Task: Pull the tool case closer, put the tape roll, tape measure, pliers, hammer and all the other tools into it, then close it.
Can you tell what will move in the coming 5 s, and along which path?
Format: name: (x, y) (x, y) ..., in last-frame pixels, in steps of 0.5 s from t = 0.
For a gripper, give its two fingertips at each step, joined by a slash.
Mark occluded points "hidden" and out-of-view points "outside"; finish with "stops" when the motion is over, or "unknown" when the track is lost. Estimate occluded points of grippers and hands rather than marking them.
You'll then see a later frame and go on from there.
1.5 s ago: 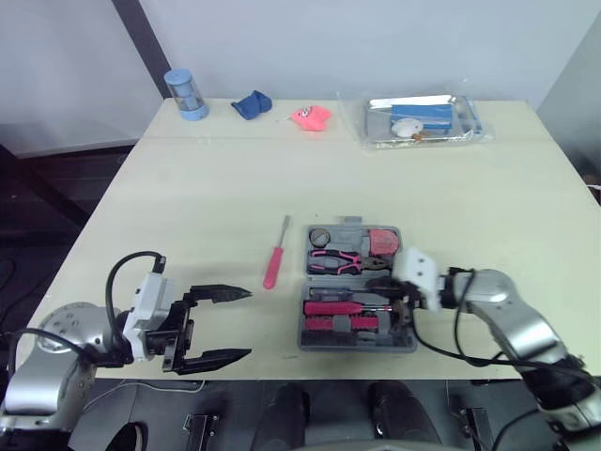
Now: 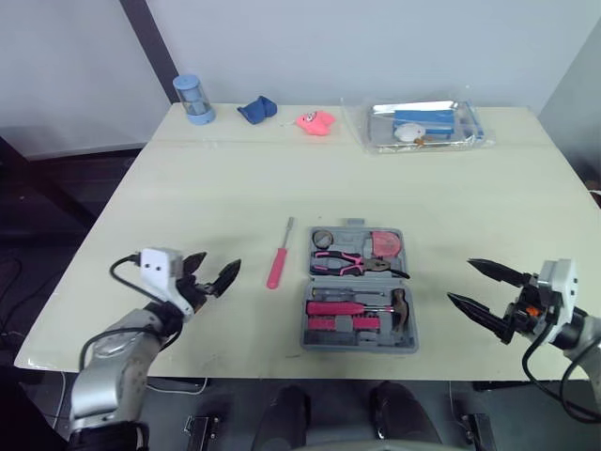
pink-handled screwdriver: (279, 256) (281, 256) (282, 256) (279, 254) (261, 254) (284, 284) (331, 323) (342, 334) (349, 336) (355, 338) (357, 339)
left gripper: (207, 252)/(240, 259) (232, 253)/(258, 257) (258, 254)/(276, 255) (273, 254)/(285, 253) (255, 254)/(268, 256) (280, 278)/(286, 291) (321, 313)/(322, 330) (335, 324)/(337, 341) (342, 326)/(345, 343) (350, 328)/(353, 346) (349, 322)/(351, 348)
right gripper: (467, 260)/(447, 294) (456, 258)/(439, 296) (445, 256)/(431, 299) (436, 253)/(424, 300) (434, 254)/(425, 303) (433, 263)/(430, 317) (437, 273)/(436, 328) (448, 286)/(448, 343) (451, 289)/(450, 345) stops

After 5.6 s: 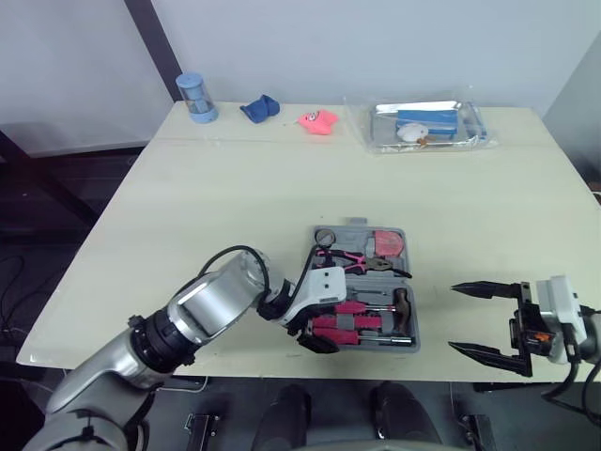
pink-handled screwdriver: (355, 338) (357, 338) (357, 338) (357, 338) (357, 338) (357, 338) (357, 338) (357, 338) (357, 338) (357, 342) (357, 351)
left gripper: (342, 308)/(340, 350) (343, 296)/(342, 337) (347, 309)/(346, 338) (350, 322)/(351, 339) (354, 335)/(355, 340) (325, 297)/(326, 301) (302, 276)/(302, 279) (298, 278)/(298, 281) (310, 278)/(310, 280) (313, 281)/(313, 284) (312, 290)/(312, 293)
right gripper: (451, 288)/(448, 343) (450, 285)/(447, 339) (450, 285)/(447, 339) (450, 285)/(446, 338) (451, 285)/(446, 337) (448, 275)/(440, 313) (435, 273)/(429, 292) (411, 280)/(411, 283) (400, 280)/(400, 283) (403, 279)/(402, 283) (412, 276)/(409, 284)

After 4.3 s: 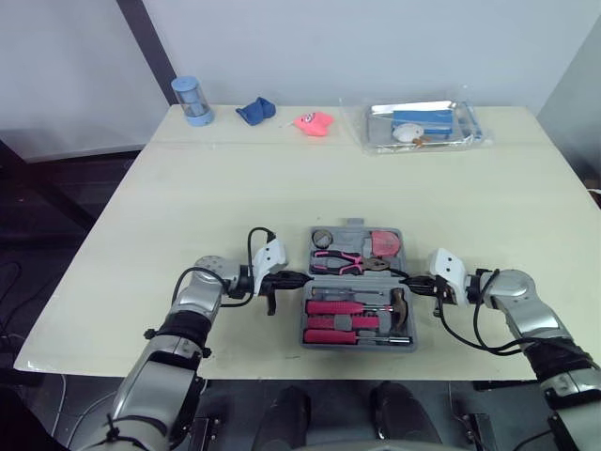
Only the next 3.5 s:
pink-handled screwdriver: (357, 338) (357, 347) (357, 356) (358, 365) stops
grey tool case: (360, 288) (360, 295) (361, 302) (362, 309) (361, 309) (361, 307) (362, 316) (365, 333)
black tape roll: (324, 239) (323, 244) (323, 250) (322, 256) (321, 254) (319, 252) (316, 249) hidden
pink tape measure: (387, 243) (387, 249) (388, 254) (388, 259) (387, 258) (389, 256) (392, 254) hidden
pink and black pliers: (352, 263) (352, 269) (352, 276) (351, 282) (350, 282) (349, 281) (349, 280) hidden
pink-handled hammer: (360, 308) (360, 316) (361, 323) (362, 331) stops
clear voltage tester pen: (347, 292) (347, 299) (347, 307) (347, 314) (347, 314) (347, 314) (347, 314) hidden
left gripper: (314, 277)/(314, 280) (313, 286)/(313, 289) (312, 295)/(312, 298) (311, 304)/(311, 307) (327, 327)/(327, 330) (335, 340)/(335, 344) (311, 343)/(311, 347) (275, 349)/(275, 352)
right gripper: (399, 280)/(399, 283) (408, 277)/(406, 283) (417, 274)/(414, 284) (426, 272)/(421, 285) (401, 266)/(397, 269) (389, 259)/(384, 256) (400, 264)/(404, 269) (408, 280)/(428, 298)

